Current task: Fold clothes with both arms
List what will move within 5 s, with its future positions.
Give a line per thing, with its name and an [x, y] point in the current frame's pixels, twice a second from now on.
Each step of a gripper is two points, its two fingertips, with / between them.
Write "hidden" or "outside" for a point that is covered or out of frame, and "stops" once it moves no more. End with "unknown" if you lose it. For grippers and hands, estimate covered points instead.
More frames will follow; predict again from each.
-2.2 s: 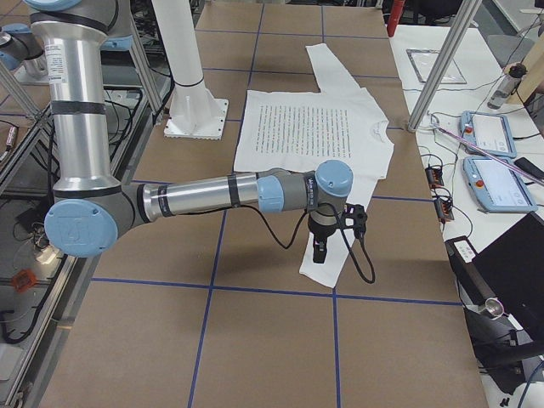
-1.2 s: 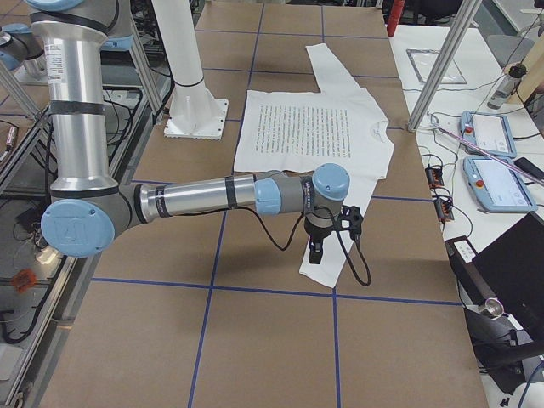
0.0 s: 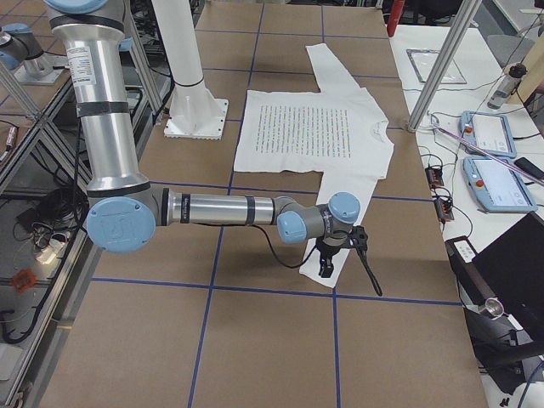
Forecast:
robot's right gripper: [319, 249]/[321, 273] [322, 255]/[324, 277] [329, 262]/[330, 282] [327, 269]/[328, 287] [329, 272]/[329, 289] [334, 275]/[334, 290] [337, 275]/[335, 289] [332, 277]/[331, 289] [331, 282]/[330, 282] [341, 255]/[341, 256] [348, 194]/[348, 194]

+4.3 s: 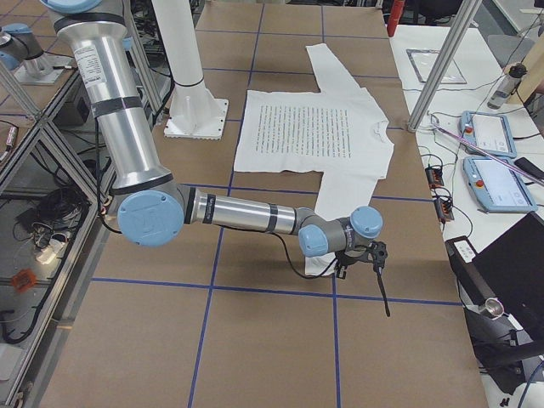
white long-sleeved printed shirt: [320, 144] [320, 140] [319, 136] [318, 133] [317, 130] stops
robot's left gripper: outside outside outside outside outside outside outside/[316, 1] outside/[316, 5] [326, 16]/[323, 21] [321, 34]/[319, 39] [320, 40]/[319, 46]
robot's right gripper: [337, 269]/[337, 269] [346, 219]/[346, 219] [351, 156]/[350, 157] [349, 113]/[349, 114] [338, 92]/[338, 92] [329, 86]/[329, 86] [326, 84]/[325, 84] [326, 80]/[323, 87] [325, 65]/[319, 82] [323, 68]/[317, 87] [319, 72]/[312, 92]

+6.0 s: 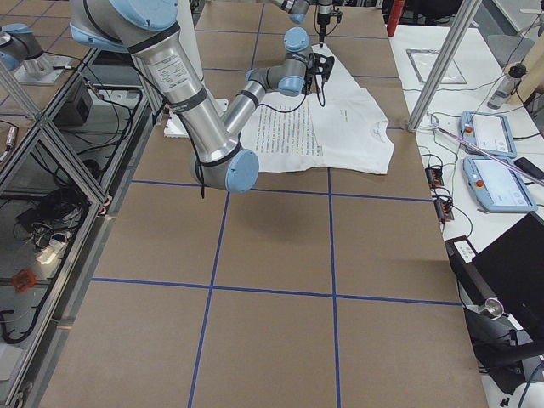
robot's left gripper: [321, 43]/[320, 48] [321, 45]/[321, 45] [323, 42]/[323, 43] [323, 41]/[322, 45] [322, 44]/[321, 47] [321, 46]/[321, 46] [325, 46]/[325, 46] [331, 53]/[331, 53] [326, 84]/[326, 84] [316, 123]/[316, 123] [306, 140]/[306, 140]
robot's right gripper: [317, 73]/[310, 92] [316, 73]/[310, 93] [316, 74]/[309, 93] [316, 74]/[309, 93] [316, 74]/[309, 94] [316, 75]/[309, 94] [316, 74]/[309, 94] [318, 89]/[311, 109] [317, 121]/[311, 144] [315, 137]/[308, 159] [316, 141]/[308, 163]

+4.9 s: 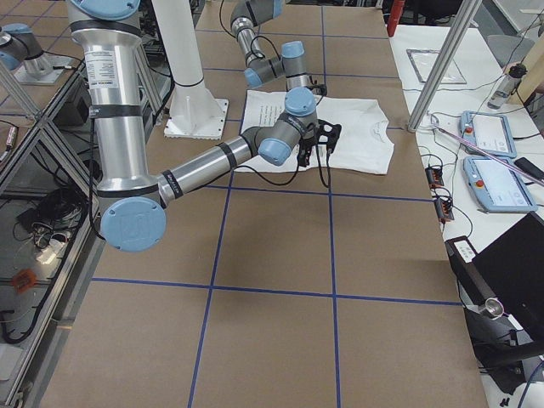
robot's left gripper: [306, 138]/[306, 138] [308, 139]/[309, 140] [310, 123]/[313, 125] [315, 99]/[317, 100] [315, 89]/[317, 90] [314, 86]/[316, 87] stops
robot's right gripper: [316, 141]/[307, 163] [317, 141]/[308, 163] [305, 140]/[296, 160] [273, 137]/[262, 153] [247, 151]/[236, 164] [241, 157]/[230, 168] [240, 160]/[230, 170] [239, 164]/[234, 169] stops

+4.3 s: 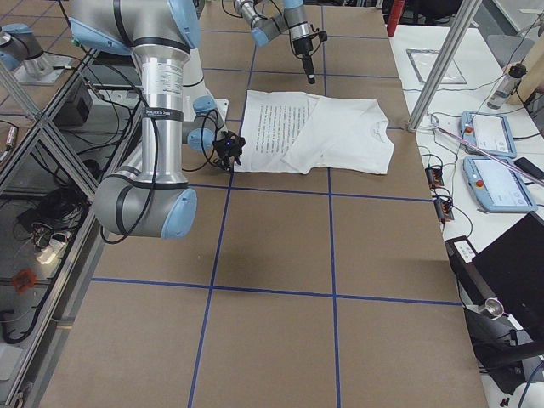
robot's left gripper: [312, 83]/[313, 84] [311, 83]/[313, 84] [311, 82]/[312, 84] [293, 77]/[295, 79] [265, 80]/[269, 84] [250, 85]/[255, 90] [247, 88]/[252, 93] [247, 89]/[251, 94] [248, 92]/[250, 95] [249, 91]/[249, 91] [242, 83]/[242, 83]
robot's right gripper: [239, 165]/[232, 172] [238, 166]/[232, 172] [235, 167]/[235, 167] [233, 160]/[233, 160] [234, 156]/[234, 156] [235, 156]/[235, 156] [235, 156]/[235, 156] [235, 156]/[235, 156] [235, 156]/[235, 156] [235, 156]/[235, 156] [231, 148]/[231, 148]

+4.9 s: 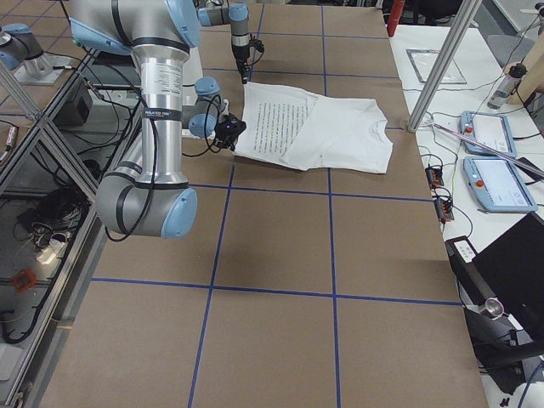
white long-sleeved printed shirt: [312, 130] [310, 129] [308, 128] [311, 128] [319, 128] [325, 128] [330, 128] [334, 129] [335, 130] stops
robot's left gripper: [245, 85]/[245, 85] [231, 80]/[231, 80] [245, 71]/[245, 71] [274, 64]/[274, 64] [309, 69]/[309, 69] [332, 78]/[332, 79] [342, 85]/[342, 85] [347, 86]/[347, 86] [350, 85]/[350, 85] [355, 79]/[355, 80] [357, 75]/[359, 77]
robot's right gripper: [234, 151]/[233, 151] [223, 142]/[223, 142] [239, 137]/[239, 137] [265, 130]/[265, 130] [300, 137]/[300, 137] [329, 147]/[329, 148] [351, 158]/[351, 158] [361, 161]/[361, 161] [364, 162]/[364, 162] [367, 159]/[366, 161] [369, 151]/[363, 160]

